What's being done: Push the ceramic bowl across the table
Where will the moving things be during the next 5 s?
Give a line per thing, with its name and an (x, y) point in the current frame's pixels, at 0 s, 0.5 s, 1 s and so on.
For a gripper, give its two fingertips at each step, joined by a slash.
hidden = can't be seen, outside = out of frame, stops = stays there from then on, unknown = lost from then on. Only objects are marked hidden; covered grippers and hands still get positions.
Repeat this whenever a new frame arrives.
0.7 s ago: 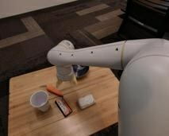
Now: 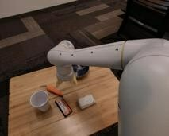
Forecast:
dark blue ceramic bowl: (77, 70) (77, 70) (77, 70) (77, 70) (77, 70) (77, 70) (77, 70) (77, 70) (77, 70) (77, 70) (78, 65)
robot's right gripper: (59, 89)/(76, 88) (59, 89)/(76, 88) (59, 89)/(76, 88) (59, 89)/(76, 88) (59, 89)/(76, 88) (64, 89)/(80, 86) (70, 86)/(84, 84) (70, 87)/(84, 84) (73, 85)/(87, 83) (73, 84)/(86, 82) (76, 79)/(88, 75)

